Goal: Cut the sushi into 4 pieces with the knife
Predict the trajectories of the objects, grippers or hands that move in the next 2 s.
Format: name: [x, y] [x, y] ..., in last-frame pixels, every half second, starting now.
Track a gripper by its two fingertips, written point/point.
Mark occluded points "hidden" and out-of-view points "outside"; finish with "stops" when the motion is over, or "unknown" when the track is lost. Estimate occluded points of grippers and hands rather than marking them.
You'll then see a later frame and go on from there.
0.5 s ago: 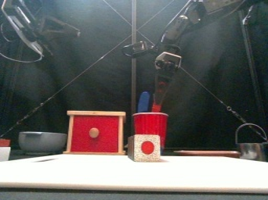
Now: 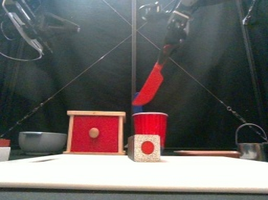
red plastic knife: [151, 81] [154, 57] [145, 53] [141, 53] [138, 52]
left gripper: [79, 28]/[79, 30] [80, 21]/[85, 41] [95, 28]/[99, 52] [106, 41]/[108, 57] [115, 55]/[114, 61]
right gripper: [162, 65]/[158, 63] [172, 46]/[170, 44] [168, 43]/[167, 40] [164, 43]/[163, 40] [162, 43]/[160, 39]

